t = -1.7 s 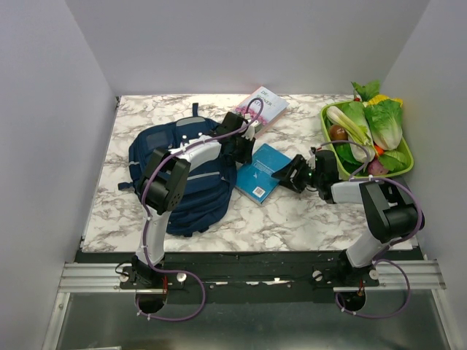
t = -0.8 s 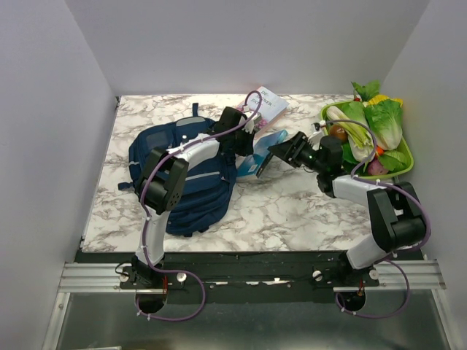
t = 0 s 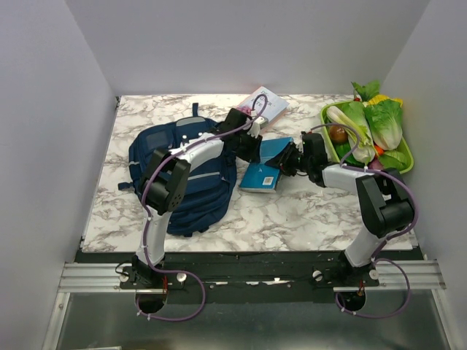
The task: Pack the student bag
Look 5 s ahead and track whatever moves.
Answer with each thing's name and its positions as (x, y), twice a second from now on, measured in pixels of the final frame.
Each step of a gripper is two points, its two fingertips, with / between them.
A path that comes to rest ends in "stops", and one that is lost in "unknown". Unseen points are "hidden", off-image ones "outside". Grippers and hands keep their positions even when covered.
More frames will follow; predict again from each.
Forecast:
navy blue backpack: (183, 173) (183, 173) (184, 172) (185, 172) (190, 170) (196, 168) (202, 166) (207, 165) stops
teal blue book: (266, 164) (267, 166) (267, 167) (266, 169) (259, 173) (251, 176) (240, 170) (228, 164) (220, 168) hidden hidden
left gripper: (255, 163)/(260, 162) (235, 177)/(243, 172) (215, 190)/(225, 182) (198, 197)/(211, 187) (198, 179)/(206, 173) (197, 162)/(201, 159) (202, 157)/(205, 156) (207, 157)/(210, 155) stops
right gripper: (266, 163)/(274, 168) (265, 164)/(274, 169) (265, 166)/(273, 171) (264, 168)/(272, 173) (258, 171)/(266, 175) (253, 174)/(260, 178) (244, 166)/(251, 170) (241, 160)/(246, 165) (240, 165)/(245, 170) (237, 162)/(244, 169) (244, 145)/(253, 153)

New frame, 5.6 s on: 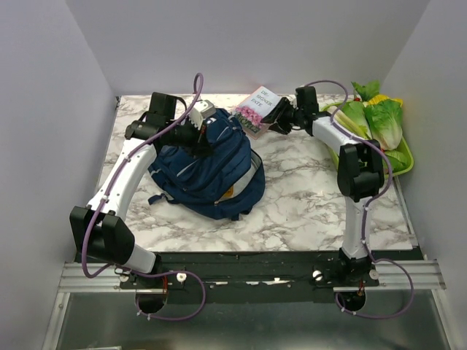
book with pink flowers on the cover: (258, 112) (258, 111) (258, 111) (259, 111) (259, 111) (265, 113) (279, 112) (285, 142) (281, 157) (276, 161) (289, 180)
right gripper: (260, 121)/(269, 129) (254, 120)/(261, 128) (254, 124)/(261, 131) (255, 127)/(261, 133) (254, 128)/(260, 133) (259, 130)/(265, 134) (275, 131)/(281, 135) (280, 160)/(285, 164) (270, 173)/(275, 176) (262, 176)/(267, 179) (247, 179)/(251, 183)

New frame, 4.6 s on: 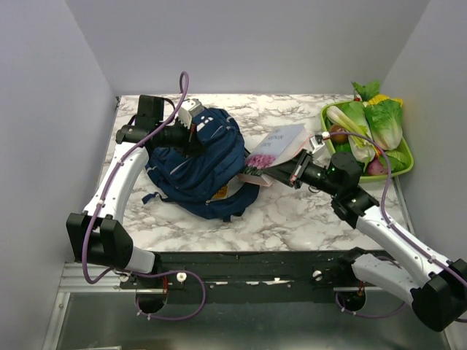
book with pink flowers on the cover: (274, 155) (291, 184) (301, 203) (302, 203) (300, 201) (287, 197) (283, 197) (283, 197) (278, 196) (273, 188) (269, 179)
right gripper: (262, 171)/(267, 174) (244, 181)/(248, 184) (252, 180)/(261, 187) (283, 178)/(302, 192) (291, 190)/(308, 202) (284, 191)/(298, 201) (286, 193)/(300, 203) (294, 202)/(306, 210) (293, 203)/(300, 208) (288, 191)/(293, 195) (285, 180)/(290, 184)

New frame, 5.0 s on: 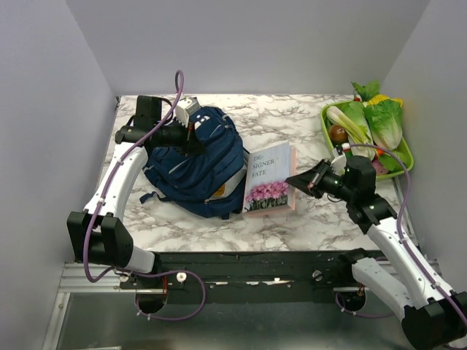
navy blue backpack: (199, 163) (198, 163) (195, 164) (191, 166) (188, 168) (193, 176) stops
book with pink flowers on the cover: (269, 179) (250, 179) (236, 175) (224, 169) (218, 166) (227, 180) (231, 185) (231, 185) (227, 185) (221, 185) hidden
left gripper: (204, 153)/(207, 152) (203, 153)/(206, 152) (202, 154)/(205, 152) (200, 155)/(203, 153) (198, 156)/(201, 155) (203, 163)/(206, 161) stops
right gripper: (285, 180)/(290, 184) (268, 176)/(273, 180) (254, 168)/(258, 171) (242, 157)/(246, 160) (235, 151)/(239, 154) (236, 149)/(242, 159) (244, 153)/(255, 163) (257, 177)/(271, 186) (256, 189)/(268, 198) (246, 185)/(256, 195) (243, 183)/(253, 191)

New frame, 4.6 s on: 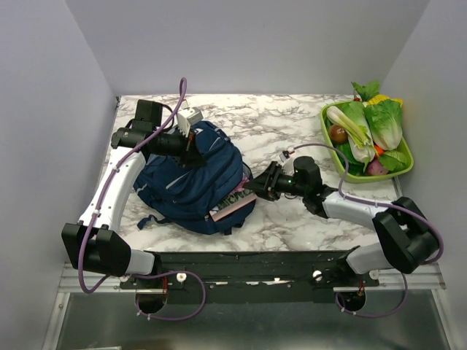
navy blue backpack: (194, 178) (194, 177) (194, 175) (196, 175) (198, 174) stops
left gripper: (204, 165)/(207, 163) (204, 164)/(207, 163) (204, 163)/(207, 162) (208, 163)/(211, 162) (213, 163)/(216, 162) (216, 163)/(219, 162) (218, 164)/(222, 160) (215, 173)/(224, 165) (210, 197)/(223, 187) (206, 210)/(221, 200) (205, 209)/(218, 199)
right gripper: (243, 186)/(254, 195) (243, 182)/(253, 190) (243, 177)/(253, 186) (238, 189)/(249, 201) (228, 202)/(237, 217) (219, 212)/(227, 230) (219, 209)/(227, 227) (224, 210)/(233, 228) (231, 212)/(239, 229) (236, 214)/(244, 231) (240, 214)/(248, 228)

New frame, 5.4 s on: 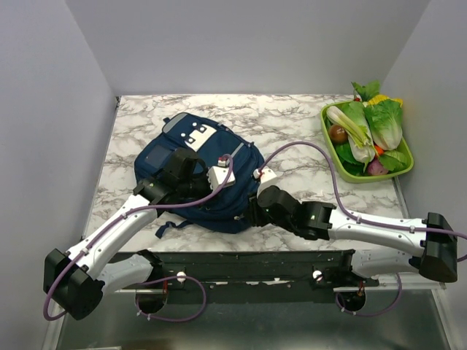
left gripper: (205, 207)/(216, 198) (208, 203)/(222, 195) (208, 203)/(222, 194) (209, 212)/(225, 205) (225, 212)/(234, 206) (235, 213)/(240, 208) (236, 214)/(241, 210) (235, 214)/(238, 211) (233, 214)/(236, 212) (236, 214)/(240, 212) (237, 214)/(240, 212)
right gripper: (244, 214)/(251, 225) (243, 217)/(252, 235) (239, 218)/(249, 236) (242, 218)/(252, 235) (245, 220)/(255, 236) (247, 221)/(256, 236) (250, 219)/(259, 233) (256, 216)/(265, 228) (263, 212)/(271, 222) stops

